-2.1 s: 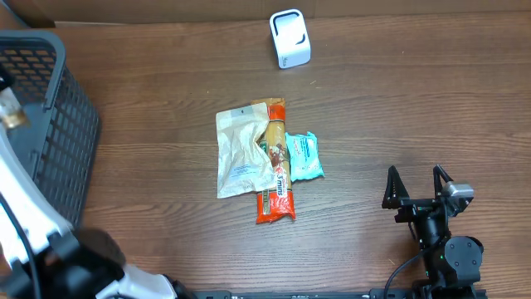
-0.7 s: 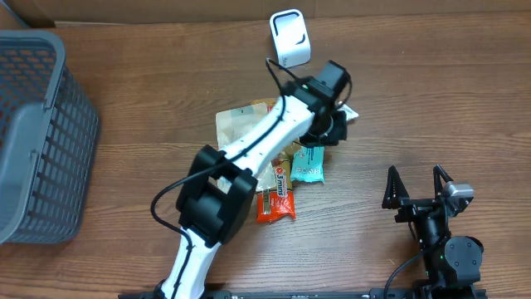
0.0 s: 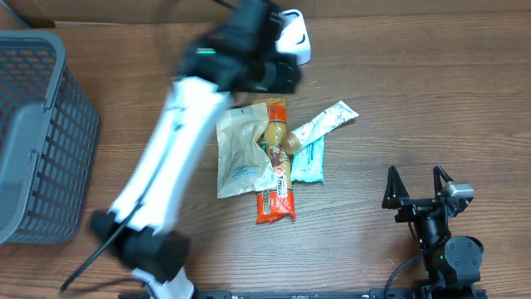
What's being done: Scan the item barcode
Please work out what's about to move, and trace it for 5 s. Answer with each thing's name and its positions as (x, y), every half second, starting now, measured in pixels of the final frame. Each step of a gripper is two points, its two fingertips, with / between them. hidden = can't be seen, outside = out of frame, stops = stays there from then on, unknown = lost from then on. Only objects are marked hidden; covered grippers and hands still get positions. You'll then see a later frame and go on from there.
white tube with gold cap: (320, 128) (320, 128) (320, 128) (320, 128) (320, 128) (320, 128) (318, 127) (325, 130) (359, 114) (349, 128) (370, 133)
teal wipes packet: (308, 159) (308, 159) (308, 159) (308, 159) (308, 159) (308, 160) (309, 163) (326, 174) stops
robot's left gripper: (263, 77)/(295, 75) (162, 87)/(198, 80) (157, 92)/(205, 88) stops
robot's right gripper: (392, 169)/(434, 166) (382, 172)/(420, 164) (365, 168)/(396, 158) (337, 119)/(363, 130) (324, 119)/(347, 140) (302, 120)/(327, 142) (310, 128)/(320, 136) (320, 138)/(326, 140) (356, 126)/(361, 126) (364, 140)/(367, 137) (382, 143)/(384, 141)

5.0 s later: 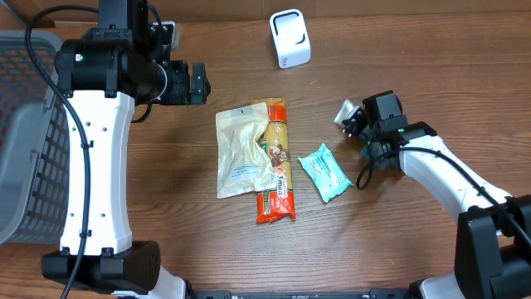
white tube with gold cap: (370, 133) (387, 144) (373, 147) (360, 150) (359, 150) (366, 147) (378, 140) (378, 140) (378, 140) (370, 137) (326, 132)
robot's right gripper: (382, 143)/(384, 141) (394, 156)/(396, 155) (358, 169)/(370, 158) (320, 148)/(336, 141) (320, 179)/(336, 177) (355, 186)/(365, 187) (375, 138)/(402, 150) (351, 137)/(367, 153) (340, 135)/(357, 159) (347, 137)/(350, 141) (316, 160)/(317, 160)

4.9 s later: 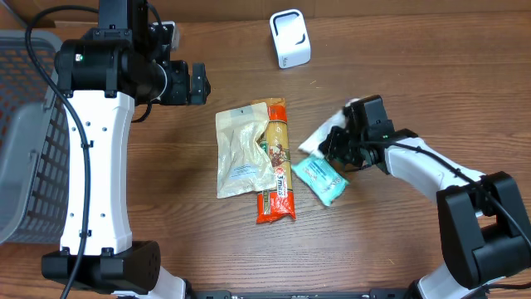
white tube with gold cap: (329, 130) (315, 140) (315, 140) (313, 141) (317, 142) (316, 141) (314, 116) hidden hidden hidden hidden
teal wipes packet: (320, 179) (326, 182) (326, 182) (326, 182) (330, 183) stops
robot's right gripper: (321, 150)/(321, 150) (324, 160)/(341, 163) (316, 137)/(338, 145) (305, 133)/(328, 142) (316, 141)/(318, 142) (307, 139)/(307, 139) (307, 111)/(307, 110) (299, 76)/(298, 75) (288, 83)/(289, 83) (312, 38)/(315, 37) (309, 14)/(311, 12)

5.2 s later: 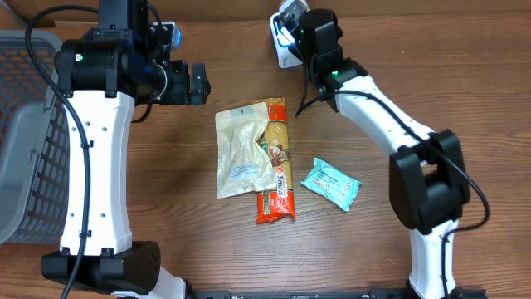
white tube with gold cap: hidden (311, 36) (312, 34) (303, 29) (300, 32) (313, 29) (313, 33) (335, 57) (378, 98) (422, 139) (435, 155)
robot's right gripper: (309, 20)/(311, 18) (312, 36)/(313, 34) (313, 32)/(314, 30) (303, 26)/(304, 24) (300, 30)/(301, 28) (312, 26)/(313, 24) (310, 34)/(311, 32) (310, 40)/(310, 38) (387, 50)/(391, 50) (440, 135)/(442, 137) (449, 141)/(453, 168)

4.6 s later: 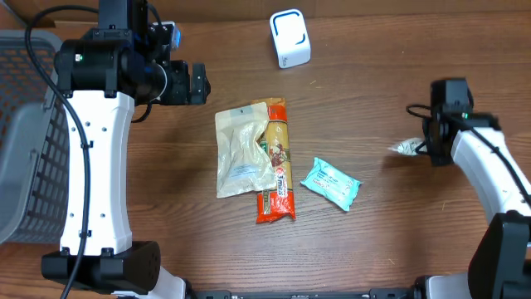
white tube with gold cap: (433, 149) (436, 157) (439, 165) (441, 169) stops
teal wipes packet: (332, 184) (332, 184) (332, 184) (331, 184) (328, 184) (321, 174) (320, 158) (332, 135) (353, 146) (347, 151) (344, 154)
robot's right gripper: (441, 142)/(442, 144) (444, 134)/(457, 171) (385, 124)/(416, 146) (349, 166)/(376, 186) (336, 173)/(358, 189) (333, 181)/(337, 184) (340, 157)/(340, 157) (349, 134)/(349, 134) (363, 146)/(363, 146) (337, 163)/(347, 159) (313, 166)/(338, 163)

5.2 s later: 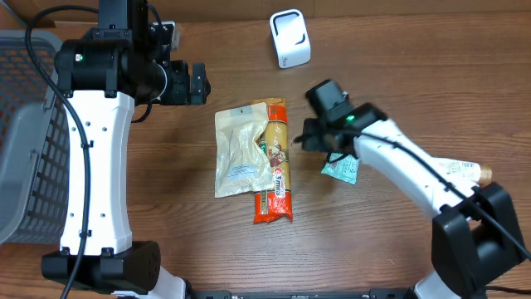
teal wipes packet: (344, 154) (344, 154) (344, 157) (342, 168) (337, 173) (330, 170) (324, 144) (324, 115) (305, 52) (296, 11) (295, 14)
robot's right gripper: (308, 139)/(333, 141) (340, 116)/(369, 121) (346, 134)/(367, 126) (345, 151)/(358, 148) (342, 160)/(356, 158) (343, 165)/(343, 165) (338, 127)/(339, 127) (344, 100)/(344, 100) (329, 48)/(329, 48) (307, 3)/(307, 3) (297, 14)/(297, 14)

